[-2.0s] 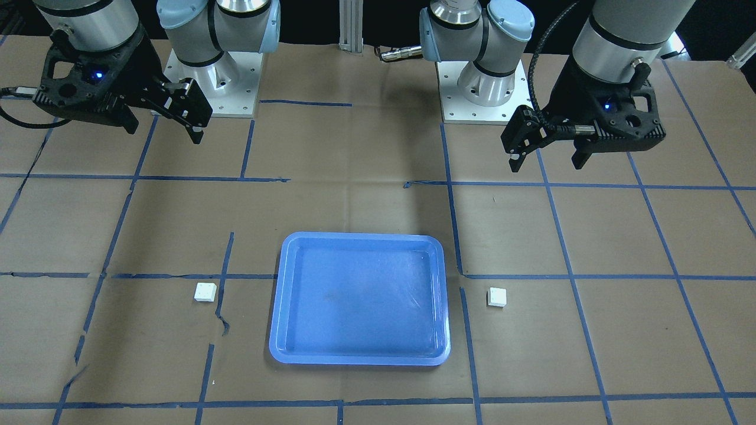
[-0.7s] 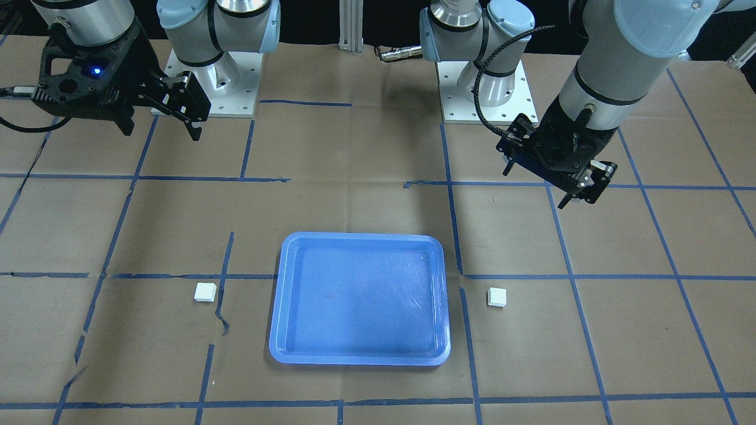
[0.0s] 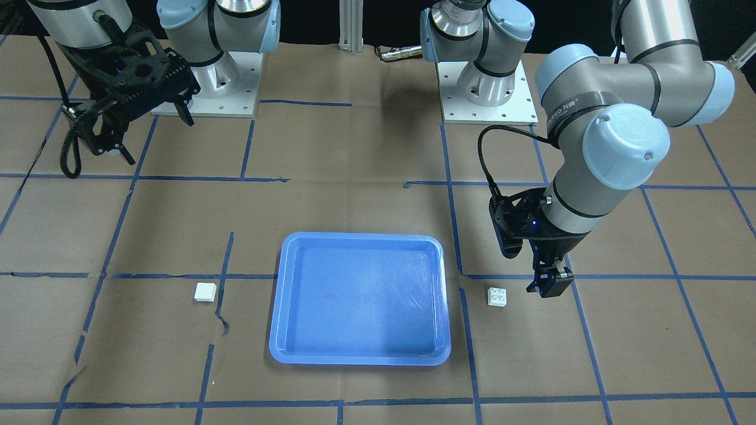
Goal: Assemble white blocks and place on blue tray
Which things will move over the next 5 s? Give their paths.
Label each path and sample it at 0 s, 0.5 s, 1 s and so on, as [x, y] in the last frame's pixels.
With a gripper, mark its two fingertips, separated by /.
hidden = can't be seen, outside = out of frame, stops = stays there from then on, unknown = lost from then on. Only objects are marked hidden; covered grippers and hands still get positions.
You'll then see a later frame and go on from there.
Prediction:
small white block: [497, 297] [497, 297] [497, 297] [497, 297] [497, 297] [491, 297] [466, 295] [405, 289] [382, 288] [376, 289] [371, 290]
robot's left gripper: [531, 288]/[516, 241] [517, 321]/[508, 276] [517, 320]/[509, 277] [508, 320]/[503, 281] [503, 316]/[501, 286] [505, 310]/[504, 293] [470, 306]/[471, 290] [404, 298]/[405, 282] [377, 300]/[377, 284] [375, 304]/[376, 278] [397, 298]/[394, 254]
robot's right gripper: [188, 126]/[134, 161] [169, 152]/[146, 202] [158, 190]/[141, 242] [172, 232]/[161, 281] [190, 256]/[181, 300] [197, 259]/[190, 301] [204, 259]/[198, 299] [203, 262]/[197, 302] [204, 266]/[197, 303] [204, 279]/[202, 294] [202, 281]/[199, 297]

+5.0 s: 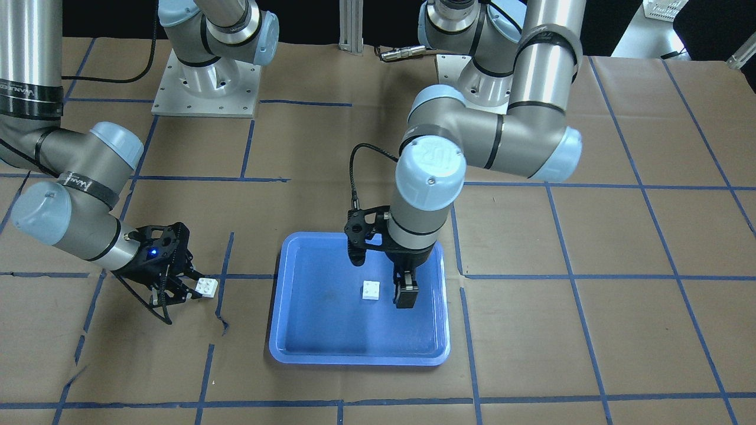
small white block: [207, 287] [202, 287] [215, 285] [264, 280] [303, 278] [324, 285] [345, 292] [349, 289] [353, 288] stops
robot's left gripper: [397, 298]/[394, 254] [434, 227]/[423, 177] [484, 167]/[446, 124] [553, 176]/[490, 158] [564, 175]/[499, 169] [564, 178]/[499, 173] [561, 167]/[497, 164] stops
robot's right gripper: [202, 281]/[199, 297] [188, 289]/[185, 306] [207, 278]/[206, 294] [259, 269]/[258, 285] [306, 272]/[305, 288] [332, 278]/[331, 294] [338, 285]/[338, 300] [344, 283]/[345, 298] [347, 281]/[347, 296] stops

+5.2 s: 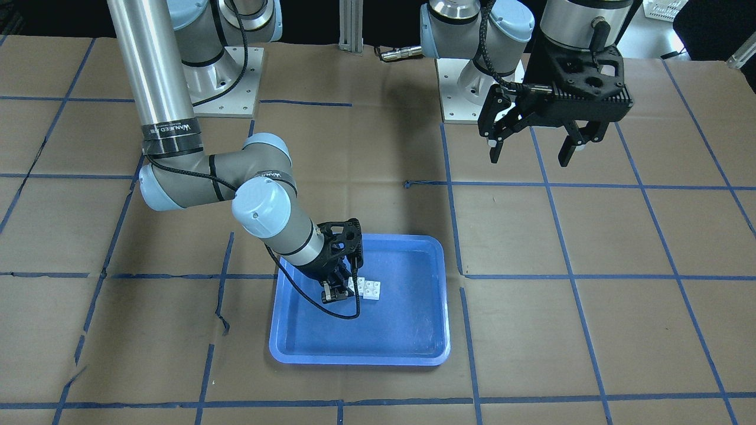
robot's right gripper: [350, 280]/[351, 295] [351, 282]/[351, 297] [351, 283]/[351, 298] [351, 283]/[351, 298] [355, 268]/[354, 304] [354, 267]/[353, 306] [342, 264]/[338, 305] [291, 246]/[278, 289] [236, 223]/[198, 260] [204, 196]/[143, 211] [190, 167]/[125, 161]

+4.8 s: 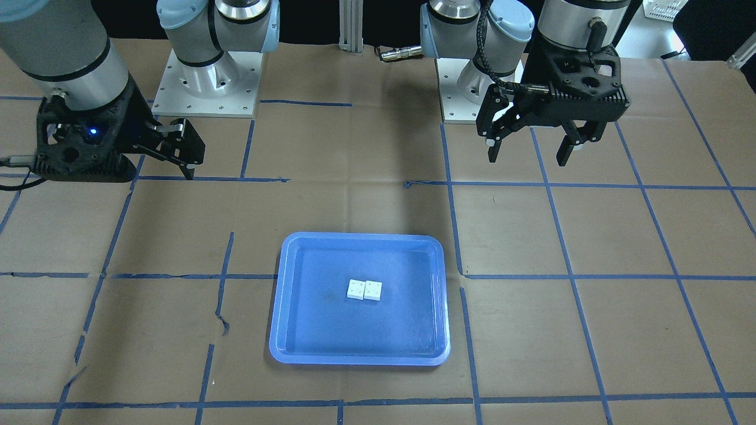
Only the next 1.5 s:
robot's right gripper: [191, 176]/[125, 174] [192, 158]/[128, 150] [195, 148]/[132, 139] [200, 140]/[139, 132]

